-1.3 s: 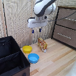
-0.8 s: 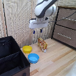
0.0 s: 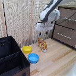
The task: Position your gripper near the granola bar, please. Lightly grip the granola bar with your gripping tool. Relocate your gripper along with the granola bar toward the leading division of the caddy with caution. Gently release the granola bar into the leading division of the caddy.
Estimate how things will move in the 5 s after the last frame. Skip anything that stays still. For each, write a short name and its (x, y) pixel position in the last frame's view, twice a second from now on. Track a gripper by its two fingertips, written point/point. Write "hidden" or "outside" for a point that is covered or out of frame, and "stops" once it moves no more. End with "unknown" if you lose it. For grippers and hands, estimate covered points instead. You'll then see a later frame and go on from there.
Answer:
yellow granola bar box: (43, 45) (43, 45) (43, 45) (43, 45) (43, 44) (44, 40) (44, 35) (45, 28) (43, 24) (38, 22) (33, 22)
gripper: (47, 34)/(41, 35) (47, 38)/(41, 38) (47, 41)/(41, 42) (47, 42)/(41, 43) (46, 44)/(42, 44) (45, 42)/(43, 42) (46, 34)/(44, 34) (45, 27)/(44, 28) (43, 23)/(42, 23) (39, 20)/(37, 20) (34, 19)/(32, 20)

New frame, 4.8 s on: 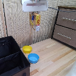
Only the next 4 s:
yellow granola bar box: (35, 21) (30, 23) (26, 24) (22, 27) (17, 31) (12, 37) (9, 43) (7, 49) (7, 59)
gripper: (36, 19)/(34, 20) (32, 20)/(30, 20) (29, 22)/(26, 22) (25, 25)/(23, 24) (20, 28)/(17, 28) (15, 33)/(13, 32) (11, 37)/(9, 36) (7, 44)/(4, 43) (7, 54)/(6, 53)

